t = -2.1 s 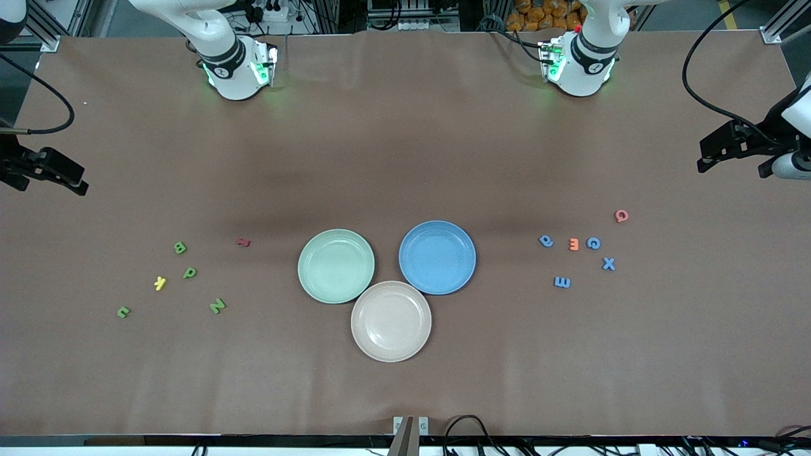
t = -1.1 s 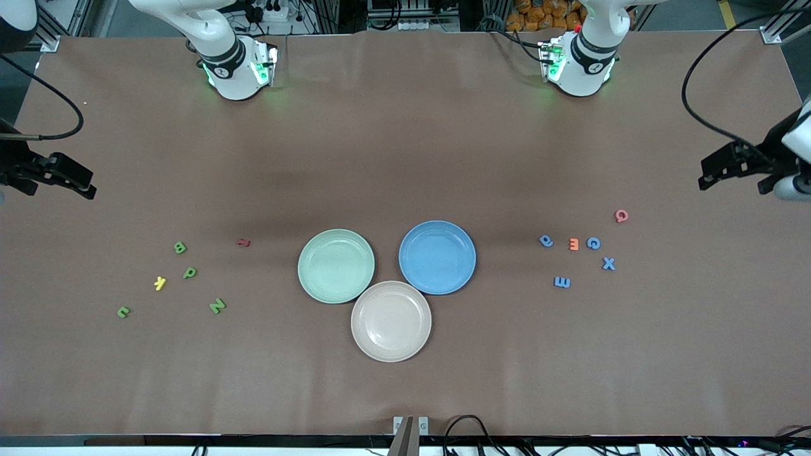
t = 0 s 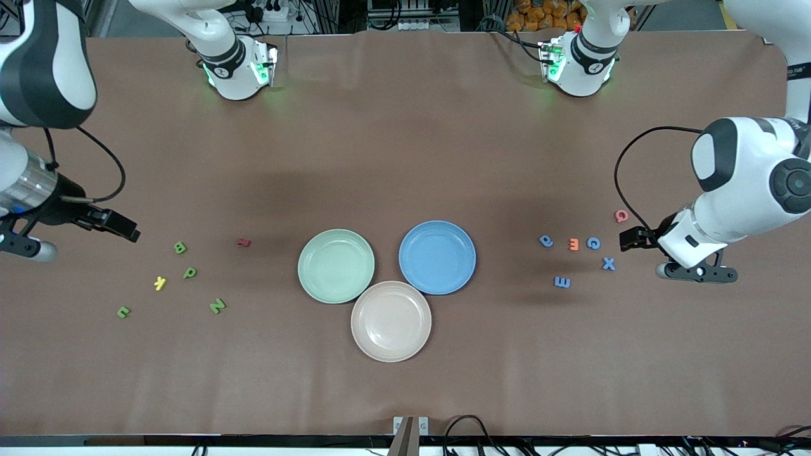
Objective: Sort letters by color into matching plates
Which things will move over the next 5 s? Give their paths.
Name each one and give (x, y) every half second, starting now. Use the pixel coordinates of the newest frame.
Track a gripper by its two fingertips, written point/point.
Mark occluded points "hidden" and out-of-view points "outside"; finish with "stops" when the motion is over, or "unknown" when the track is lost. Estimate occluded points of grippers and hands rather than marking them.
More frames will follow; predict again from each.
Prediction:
robot's left gripper: (624, 249)/(664, 252) (608, 248)/(645, 251) (605, 254)/(641, 259) (611, 262)/(646, 266) (597, 267)/(631, 269) (595, 267)/(628, 270) (595, 266)/(629, 268) (603, 267)/(622, 268) (606, 267)/(617, 268) (601, 271)/(612, 272) (590, 273)/(601, 273)
robot's right gripper: (95, 227)/(136, 238) (131, 248)/(158, 272) (157, 263)/(176, 293) (171, 282)/(186, 313) (183, 292)/(195, 324) (193, 297)/(205, 327) (206, 295)/(217, 323) (210, 293)/(221, 320) (213, 300)/(221, 318) stops

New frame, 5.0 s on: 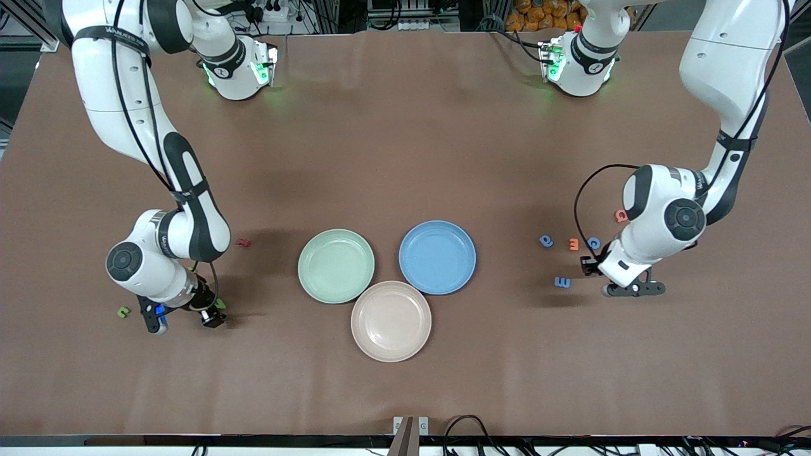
green letter N: (217, 305) (217, 305) (217, 305) (217, 305) (217, 305) hidden hidden hidden hidden (334, 262) (336, 263)
robot's left gripper: (587, 273)/(599, 273) (536, 262)/(547, 260) (490, 247)/(501, 244) (462, 246)/(473, 243) (443, 251)/(453, 247) (442, 260)/(470, 249) (478, 274)/(511, 265) (511, 274)/(544, 268) (525, 263)/(558, 256) (526, 252)/(555, 239) (529, 252)/(554, 233)
robot's right gripper: (214, 299)/(222, 317) (214, 300)/(221, 316) (214, 303)/(219, 314) (214, 303)/(219, 313) (211, 303)/(219, 313) (209, 304)/(220, 309) (212, 299)/(224, 304) (245, 288)/(257, 293) (298, 269)/(310, 273) (325, 255)/(339, 259) (310, 254)/(343, 261)

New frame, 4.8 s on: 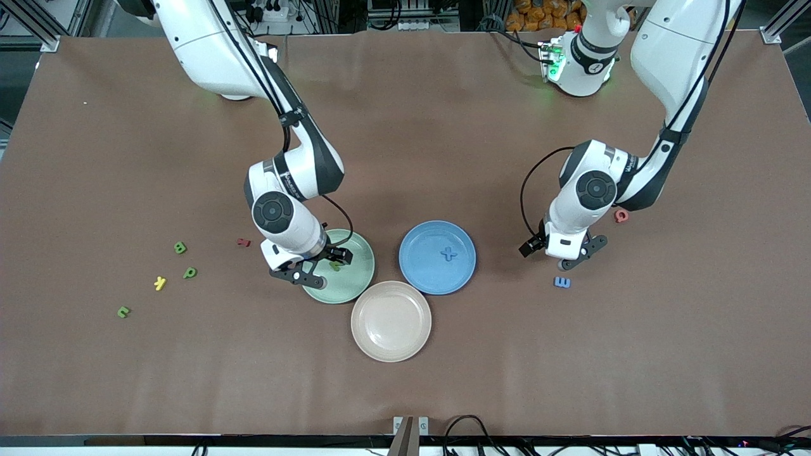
small curved blue letter: hidden hidden hidden hidden hidden hidden hidden (530, 255) (495, 251) (456, 242) (452, 241)
robot's left gripper: (527, 253)/(553, 235) (531, 252)/(555, 232) (531, 252)/(554, 233) (532, 251)/(555, 233) (533, 252)/(554, 234) (538, 249)/(547, 242) (539, 249)/(545, 244) (525, 259)/(533, 254) (486, 254)/(494, 250) (445, 240)/(454, 237) (437, 246)/(460, 238)
robot's right gripper: (316, 253)/(343, 260) (286, 264)/(319, 270) (236, 279)/(269, 287) (191, 281)/(220, 294) (178, 273)/(204, 288) (180, 269)/(205, 284) (181, 267)/(204, 280) (181, 266)/(198, 276) (185, 269)/(196, 276) stops

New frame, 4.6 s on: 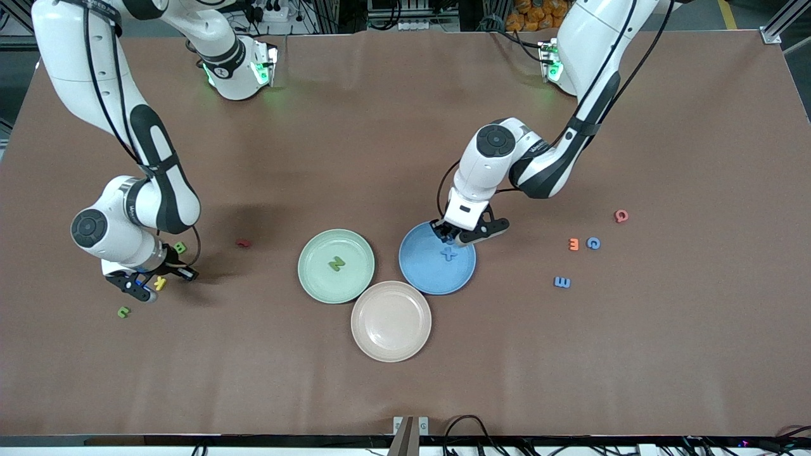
robot's left gripper: (443, 240)/(452, 237) (436, 246)/(461, 237) (449, 249)/(480, 241) (492, 265)/(525, 260) (533, 276)/(568, 278) (541, 278)/(574, 287) (546, 283)/(579, 293) (548, 282)/(581, 291) (547, 279)/(579, 288) (553, 281)/(573, 285) (556, 281)/(571, 284)
robot's right gripper: (187, 270)/(194, 275) (187, 272)/(195, 276) (210, 278)/(218, 281) (254, 278)/(263, 280) (301, 266)/(310, 267) (312, 261)/(328, 263) (282, 269)/(316, 270) (220, 286)/(256, 285) (173, 286)/(208, 289) (150, 269)/(181, 277) (160, 255)/(184, 271)

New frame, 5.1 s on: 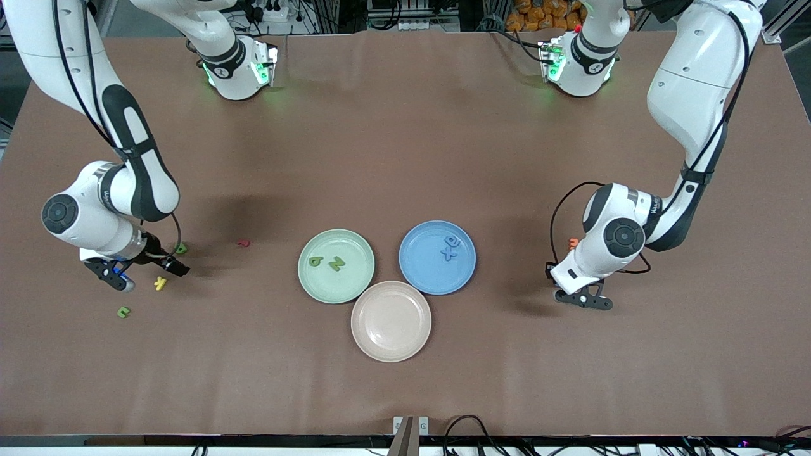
robot's left gripper: (556, 281)/(570, 283) (536, 276)/(551, 278) (506, 268)/(521, 268) (470, 254)/(485, 253) (445, 241)/(459, 240) (430, 238)/(456, 236) (448, 245)/(482, 243) (502, 266)/(538, 267) (549, 262)/(585, 267) (559, 245)/(593, 253) (588, 235)/(621, 248)
robot's right gripper: (162, 253)/(185, 270) (165, 243)/(185, 263) (167, 242)/(185, 261) (174, 241)/(188, 255) (176, 243)/(187, 254) (178, 245)/(186, 253) (179, 249)/(188, 254) (192, 264)/(204, 267) (234, 266)/(247, 266) (279, 256)/(292, 255) (302, 256)/(315, 254)

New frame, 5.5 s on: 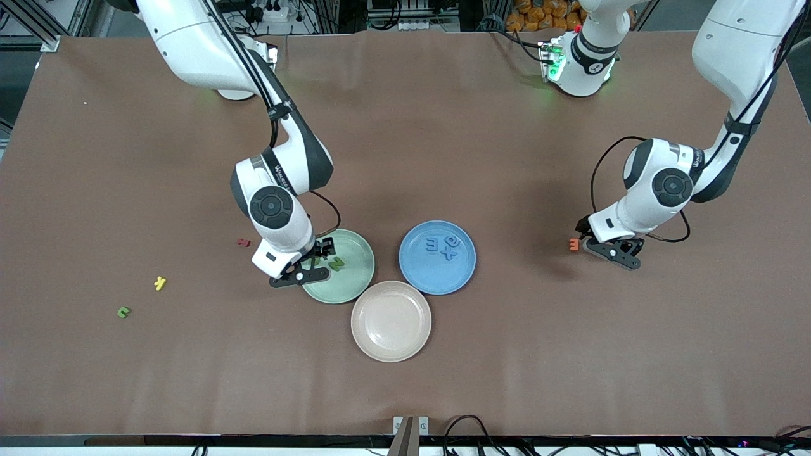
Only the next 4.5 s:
robot's left gripper: (583, 238)/(615, 253) (580, 240)/(611, 255) (590, 243)/(620, 257) (586, 243)/(617, 257) (596, 251)/(609, 257) (597, 251)/(609, 256) (584, 255)/(597, 259) (558, 258)/(571, 261) (515, 253)/(528, 254) (474, 244)/(488, 244)
robot's right gripper: (294, 261)/(324, 256) (255, 276)/(291, 270) (191, 296)/(229, 286) (132, 311)/(169, 291) (101, 309)/(137, 286) (97, 315)/(130, 289) (106, 317)/(134, 289) stops

